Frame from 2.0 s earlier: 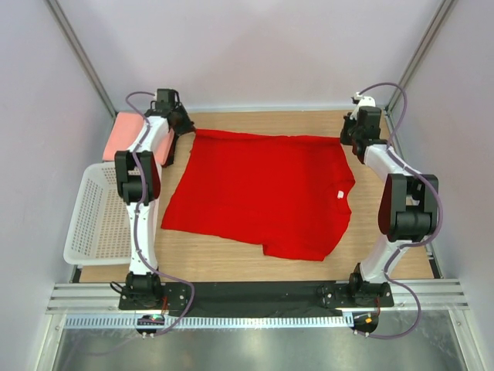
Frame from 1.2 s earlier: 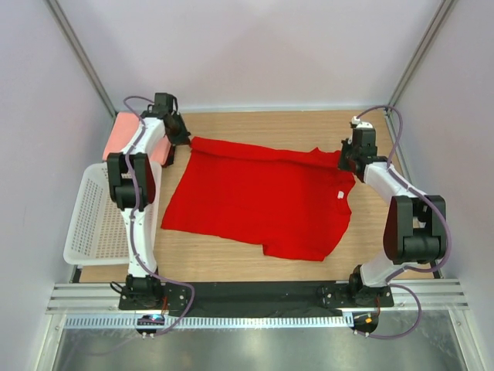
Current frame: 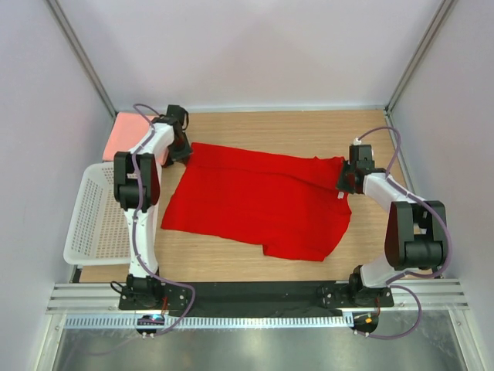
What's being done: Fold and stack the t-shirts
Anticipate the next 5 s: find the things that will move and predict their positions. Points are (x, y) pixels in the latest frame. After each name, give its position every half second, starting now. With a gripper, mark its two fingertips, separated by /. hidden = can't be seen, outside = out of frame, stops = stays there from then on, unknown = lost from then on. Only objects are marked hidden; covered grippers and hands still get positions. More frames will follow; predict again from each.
robot's left gripper: (186, 163)/(186, 163) (182, 156)/(187, 155) (199, 158)/(205, 155) (198, 151)/(204, 148) (197, 151)/(204, 148) (196, 150)/(202, 146) (196, 161)/(202, 157) (197, 161)/(203, 157) (198, 162)/(205, 158) (221, 171)/(229, 168) (218, 185)/(226, 182)
robot's right gripper: (340, 188)/(340, 188) (331, 173)/(342, 176) (314, 156)/(322, 156) (309, 156)/(316, 156) (313, 157)/(313, 157) (303, 170)/(303, 170) (295, 197)/(295, 197) (290, 191)/(290, 191) (282, 192)/(288, 193) (306, 192)/(310, 192) (322, 210)/(330, 213)

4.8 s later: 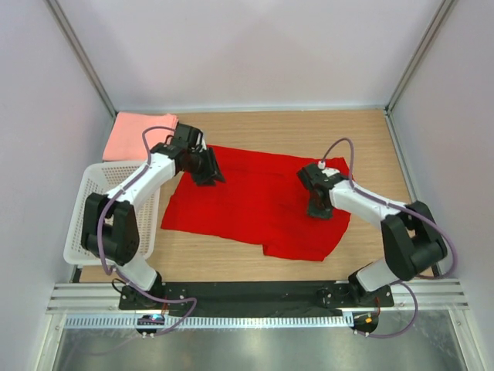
robot's left gripper: (217, 184)/(224, 181) (223, 180)/(230, 176) (225, 178)/(231, 174) (206, 157)/(213, 153) (191, 162)/(198, 158) (195, 164)/(201, 160) (195, 164)/(202, 160) (195, 164)/(202, 160) (194, 164)/(202, 160) (244, 167)/(253, 165) (275, 190)/(284, 189)
robot's right gripper: (316, 216)/(322, 218) (338, 187)/(345, 191) (347, 171)/(352, 174) (343, 162)/(350, 166) (334, 153)/(342, 157) (333, 158)/(336, 160) (336, 164)/(336, 164) (339, 177)/(339, 177) (339, 176)/(346, 180) (325, 194)/(332, 197) (327, 201)/(333, 204)

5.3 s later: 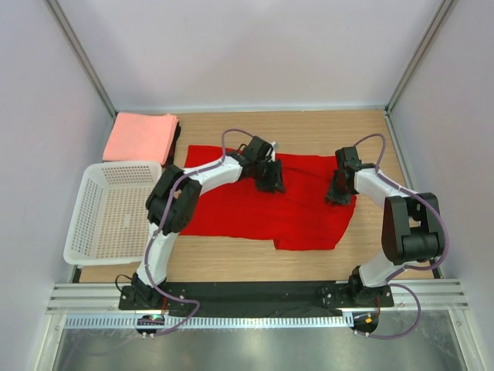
red t-shirt: (266, 197) (266, 197) (266, 197) (266, 197) (266, 197) (266, 197) (266, 197) (266, 197) (268, 196) (273, 191) (276, 187)
robot's left gripper: (277, 193)/(285, 192) (283, 194)/(291, 194) (288, 195)/(288, 195) (290, 190)/(290, 190) (283, 196)/(283, 196) (278, 203)/(284, 202) (259, 201)/(269, 200) (227, 177)/(236, 175) (209, 160)/(218, 156) (205, 155)/(214, 151) (203, 155)/(211, 150)
robot's right gripper: (328, 202)/(333, 204) (330, 206)/(330, 206) (330, 204)/(330, 204) (332, 201)/(332, 201) (334, 201)/(334, 201) (334, 211)/(338, 213) (344, 212)/(349, 216) (349, 166)/(356, 171) (343, 164)/(345, 165) (350, 154)/(350, 154) (351, 151)/(351, 151)

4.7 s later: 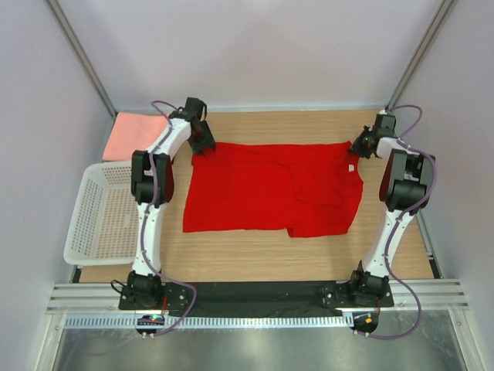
robot's left gripper: (205, 154)/(214, 150) (206, 155)/(214, 150) (222, 152)/(233, 148) (254, 213)/(265, 212) (269, 221)/(279, 221) (281, 229)/(292, 231) (288, 231)/(299, 234) (292, 229)/(302, 231) (311, 221)/(318, 223) (321, 222)/(326, 223) (312, 218)/(320, 221)
robot's right gripper: (350, 151)/(350, 151) (351, 150)/(351, 151) (360, 172)/(366, 180) (349, 223)/(358, 233) (336, 221)/(344, 230) (336, 218)/(336, 218) (334, 208)/(334, 208) (332, 204)/(332, 204) stops

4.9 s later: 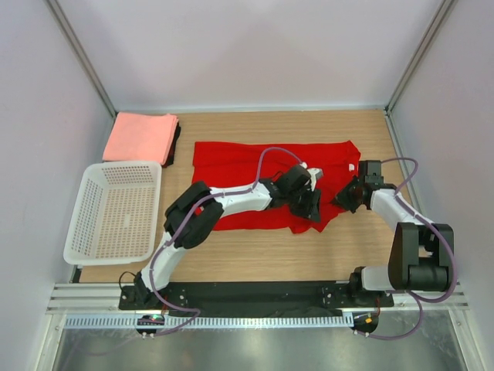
robot's left gripper: (312, 218)/(320, 221) (317, 211)/(320, 213) (312, 209)/(312, 209) (312, 206)/(312, 206) (311, 206)/(311, 206) (311, 207)/(311, 207) (311, 207)/(311, 207) (304, 199)/(312, 199) (252, 190)/(264, 191) (197, 222)/(209, 220) (186, 231)/(196, 225)
robot's right gripper: (333, 202)/(333, 202) (333, 199)/(333, 199) (336, 202)/(336, 203) (326, 211)/(330, 214) (319, 228)/(325, 232) (318, 227)/(325, 232) (319, 228)/(319, 228) (326, 222)/(326, 222) (332, 219)/(332, 219) (334, 214)/(334, 214) (338, 211)/(338, 211)

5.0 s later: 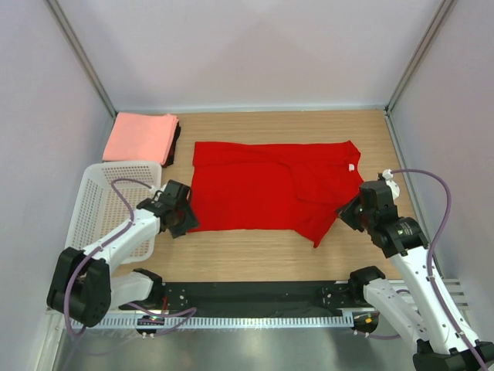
red t-shirt: (276, 188) (276, 188) (276, 187) (276, 183) (277, 178) (277, 175) stops
robot's left gripper: (186, 231)/(196, 226) (187, 229)/(195, 224) (192, 222)/(192, 222) (199, 200)/(199, 200) (197, 188)/(197, 188) (199, 173)/(199, 173) (196, 175)/(196, 175) (196, 176)/(196, 176) (193, 171)/(200, 166) (196, 180)/(204, 176) (196, 181)/(205, 177)
robot's right gripper: (338, 211)/(338, 211) (338, 209)/(338, 209) (344, 207)/(344, 207) (352, 194)/(352, 194) (359, 172)/(359, 172) (353, 160)/(353, 160) (349, 148)/(349, 148) (343, 142)/(343, 142) (333, 144)/(341, 149) (331, 174)/(338, 178) (330, 174)/(336, 179)

